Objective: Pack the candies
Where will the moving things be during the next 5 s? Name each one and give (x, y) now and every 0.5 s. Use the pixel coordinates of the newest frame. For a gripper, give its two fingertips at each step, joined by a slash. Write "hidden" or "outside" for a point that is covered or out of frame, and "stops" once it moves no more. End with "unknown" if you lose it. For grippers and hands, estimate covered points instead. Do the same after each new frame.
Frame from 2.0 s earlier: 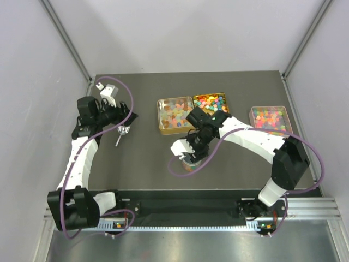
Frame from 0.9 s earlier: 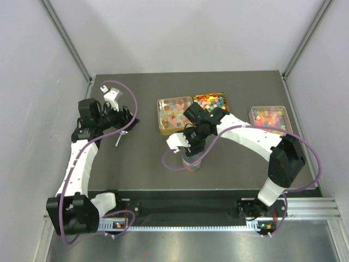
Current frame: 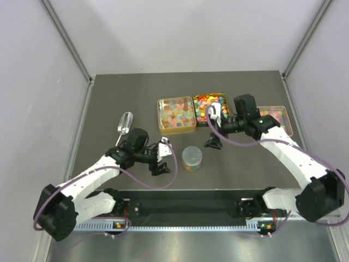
clear candy jar: (192, 160) (194, 160) (197, 161) (198, 159) (200, 158) (200, 158) (199, 158) (200, 158) (200, 158) stops
round silver lid: (192, 155) (194, 156) (197, 157) (198, 155) (200, 154) (200, 154) (200, 153) (201, 153) (202, 153) stops
robot's left gripper: (170, 157)/(171, 171) (183, 156)/(185, 169) (189, 159)/(191, 176) (195, 156)/(198, 172) (196, 155)/(199, 170) (196, 155)/(199, 170) (196, 154)/(199, 170) (196, 154)/(199, 169) (197, 154)/(200, 169) (198, 153)/(200, 168) (197, 151)/(200, 166)
robot's right gripper: (203, 144)/(205, 126) (208, 152)/(205, 133) (209, 156)/(202, 139) (216, 159)/(205, 143) (210, 157)/(199, 140) (209, 158)/(196, 143) (208, 160)/(195, 145) (208, 162)/(194, 148) (210, 163)/(196, 148) (211, 161)/(197, 146) (210, 159)/(197, 143)

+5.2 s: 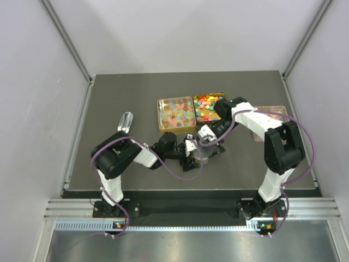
clear candy jar: (201, 154) (200, 153) (199, 150) (197, 143) (195, 135) (199, 141) (202, 147) (203, 148) (205, 149) (207, 152) (207, 154)
round silver lid: (202, 150) (201, 148) (199, 145) (198, 139) (196, 131) (200, 137) (203, 143) (204, 144) (206, 146) (207, 149) (208, 152)
robot's left gripper: (197, 151)/(200, 165) (197, 150)/(200, 165) (195, 147)/(199, 161) (192, 139)/(198, 152) (189, 134)/(197, 146) (193, 138)/(198, 152) (199, 145)/(200, 159) (200, 145)/(201, 160) (202, 147)/(203, 162) (203, 147)/(203, 162) (200, 144)/(202, 155)
robot's right gripper: (209, 158)/(197, 143) (206, 156)/(197, 143) (203, 154)/(197, 139) (203, 149)/(199, 132) (216, 163)/(213, 148) (217, 135)/(214, 120) (212, 141)/(205, 126) (212, 150)/(202, 135) (215, 155)/(206, 139) (219, 158)/(210, 141) (226, 174)/(218, 157)

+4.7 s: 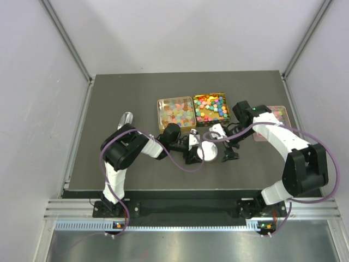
clear candy jar: (207, 152) (207, 156) (208, 159) (212, 160) (214, 160) (216, 159) (216, 159) (217, 160) (217, 160) (217, 160) (215, 155)
round silver lid: (207, 151) (208, 153) (209, 154) (213, 157) (214, 156) (217, 155) (217, 155) (217, 155) (218, 156) (217, 156) (215, 151)
robot's left gripper: (203, 147)/(203, 161) (200, 142)/(201, 154) (193, 146)/(195, 161) (203, 158)/(203, 175) (207, 156)/(208, 172) (211, 158)/(211, 170) (210, 158)/(211, 170) (210, 157)/(211, 170) (211, 157)/(211, 170) (211, 156)/(210, 169) (208, 152)/(209, 164)
robot's right gripper: (221, 162)/(214, 144) (226, 177)/(219, 161) (230, 176)/(225, 160) (231, 167)/(226, 152) (232, 162)/(227, 146) (231, 157)/(226, 141) (227, 157)/(218, 141) (226, 163)/(215, 147) (229, 166)/(219, 149) (232, 170)/(223, 151) (235, 173)/(227, 154)

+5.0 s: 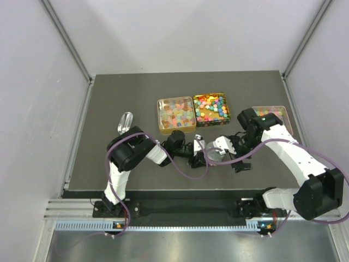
robot's right gripper: (235, 172)/(228, 153) (228, 160)/(220, 142) (227, 155)/(217, 139) (226, 157)/(214, 142) (224, 156)/(214, 143) (223, 156)/(215, 144) (223, 159)/(219, 147) (229, 169)/(225, 152) (228, 154)/(221, 137) (225, 153)/(214, 137) (224, 159)/(211, 144)

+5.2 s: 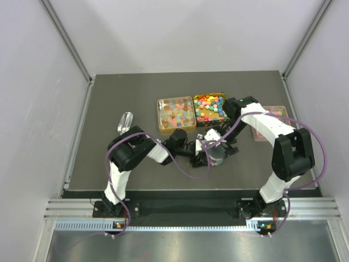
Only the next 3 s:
robot's left gripper: (210, 152)/(210, 164) (210, 152)/(210, 165) (210, 153)/(210, 165) (210, 154)/(209, 165) (206, 151)/(206, 168) (193, 145)/(195, 163) (167, 110)/(180, 123)
robot's right gripper: (224, 158)/(211, 144) (223, 158)/(212, 144) (221, 159)/(214, 144) (219, 159)/(216, 144) (223, 166)/(219, 150) (221, 140)/(221, 122) (238, 108)/(256, 101)

